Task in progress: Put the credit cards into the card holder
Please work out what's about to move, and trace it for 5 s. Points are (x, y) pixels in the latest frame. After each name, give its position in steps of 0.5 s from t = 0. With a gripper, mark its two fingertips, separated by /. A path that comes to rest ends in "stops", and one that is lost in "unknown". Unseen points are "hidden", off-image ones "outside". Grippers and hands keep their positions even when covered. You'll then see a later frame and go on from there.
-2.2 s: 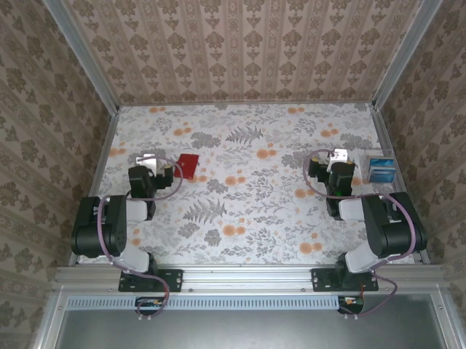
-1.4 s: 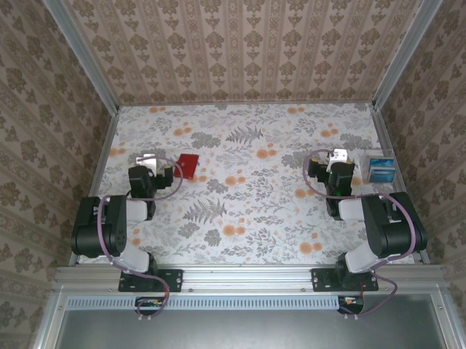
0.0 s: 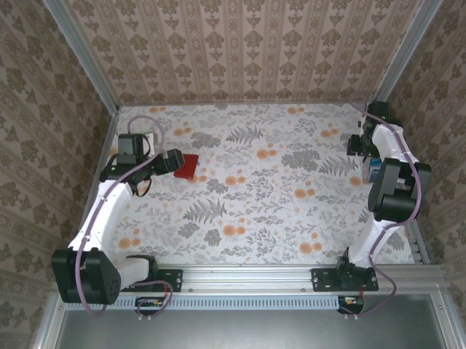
red card holder wallet: (186, 166) (186, 166) (186, 166) (186, 166) (186, 166) (186, 166) (186, 166) (192, 168) (206, 192) (212, 208) (211, 209)
clear plastic stand with credit cards: (379, 167) (379, 167) (379, 167) (377, 167) (349, 165) (299, 164) (297, 164) (293, 162) stops
robot's left gripper: (155, 165)/(179, 158) (156, 172)/(180, 167) (157, 171)/(181, 167) (157, 170)/(181, 166) (156, 169)/(180, 164) (156, 169)/(178, 162) (174, 170)/(189, 158) (182, 163)/(198, 155) (209, 188)/(223, 183) (189, 188)/(202, 180) (187, 217)/(196, 208)
robot's right gripper: (352, 153)/(366, 154) (349, 157)/(364, 157) (356, 154)/(372, 153) (358, 155)/(365, 154) (335, 152)/(336, 152) (280, 170)/(281, 167) (285, 172)/(289, 162) (273, 154)/(283, 150) (264, 159)/(273, 160) (220, 195)/(232, 194) (215, 202)/(224, 197)

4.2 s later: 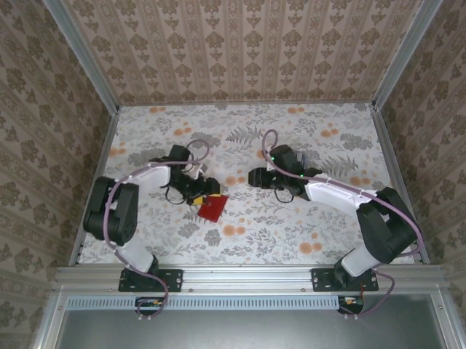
red card holder wallet: (213, 207) (212, 209) (210, 210) (210, 206) (217, 183) (222, 165) (227, 157) (230, 157) (234, 156) (240, 163) (244, 168)
robot's left gripper: (206, 201)/(220, 195) (188, 206)/(199, 197) (193, 221)/(200, 214) (192, 196)/(200, 189) (206, 179)/(215, 169) (207, 174)/(218, 161) (220, 152)/(221, 150) (225, 147)/(226, 145) (232, 151)/(233, 150) (240, 161)/(241, 160) (243, 168)/(244, 166)
robot's right gripper: (249, 178)/(258, 179) (213, 198)/(224, 195) (217, 206)/(222, 204) (230, 205)/(230, 205) (229, 184)/(229, 185) (225, 167)/(225, 168) (233, 161)/(233, 162) (242, 163)/(245, 172) (246, 160)/(258, 160) (243, 168)/(254, 164) (248, 168)/(260, 164)

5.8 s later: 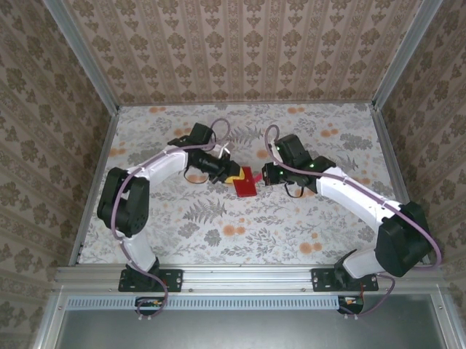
red card holder wallet: (244, 182) (247, 199) (251, 199) (244, 199) (240, 199) (239, 199) (239, 200) (240, 200) (241, 201) (243, 201) (246, 202)
robot's left gripper: (242, 179)/(243, 178) (239, 198)/(245, 194) (238, 197)/(246, 191) (235, 196)/(243, 190) (228, 190)/(236, 183) (227, 195)/(235, 187) (227, 197)/(229, 195) (225, 201)/(227, 200) (224, 201)/(228, 198) (223, 200)/(226, 198) (229, 198)/(230, 198)
robot's right gripper: (264, 174)/(265, 174) (266, 192)/(266, 192) (261, 191)/(261, 191) (251, 188)/(251, 188) (250, 188)/(250, 188) (247, 187)/(248, 187) (251, 186)/(251, 186) (257, 189)/(260, 190) (264, 197)/(273, 197) (272, 183)/(285, 183) (290, 155)/(307, 157)

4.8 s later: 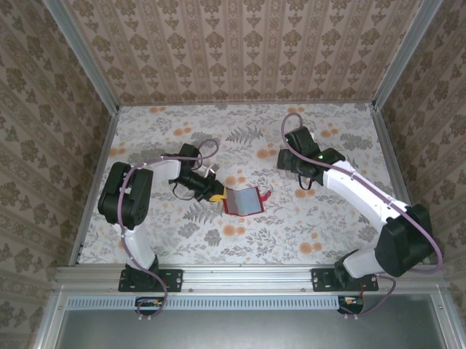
red card holder wallet: (243, 201) (249, 204) (252, 204) (252, 204) (253, 204) (255, 204) (256, 204) stops
clear plastic stand with credit cards: hidden (293, 163) (294, 163) (295, 164) (296, 164) (296, 164) (298, 166) (300, 168) (302, 169) stops
robot's left gripper: (225, 198)/(226, 198) (234, 198)/(235, 198) (236, 198)/(236, 198) (236, 199)/(236, 199) (237, 199)/(237, 199) (239, 198)/(239, 198) stops
robot's right gripper: (284, 160)/(301, 162) (287, 151)/(304, 153) (285, 154)/(301, 156) (296, 156)/(307, 157) (300, 156)/(307, 157) (298, 160)/(309, 161) (302, 158)/(311, 158) (306, 159)/(310, 159) (308, 159)/(311, 159) (302, 161)/(314, 161) (306, 164)/(320, 166)

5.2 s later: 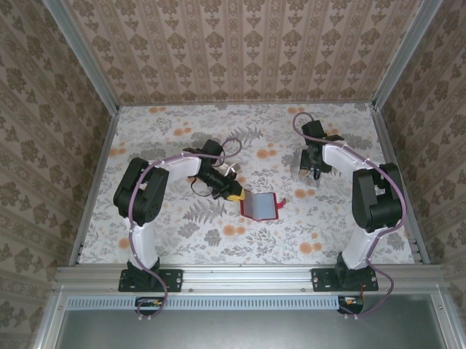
clear plastic stand with credit cards: (307, 169) (309, 171) (312, 172) (314, 171) (317, 171) (320, 172) (320, 172) (321, 173) stops
robot's right gripper: (308, 165)/(321, 167) (316, 161)/(327, 163) (317, 163)/(321, 164) (315, 166)/(326, 167) (318, 168)/(330, 171) (325, 166)/(336, 169) (322, 169)/(334, 173) (325, 170)/(338, 176) (330, 167)/(341, 174) (327, 169)/(337, 176) (324, 170)/(335, 178)

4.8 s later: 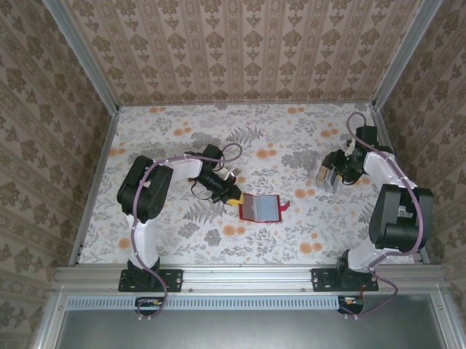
robot's right gripper: (325, 166)/(336, 174) (327, 170)/(337, 177) (333, 169)/(341, 174) (336, 169)/(341, 172) (338, 170)/(339, 171) (334, 169)/(339, 172) (331, 166)/(340, 173) (326, 166)/(333, 171) (321, 166)/(329, 172) (318, 166)/(330, 170) (317, 164)/(325, 169)

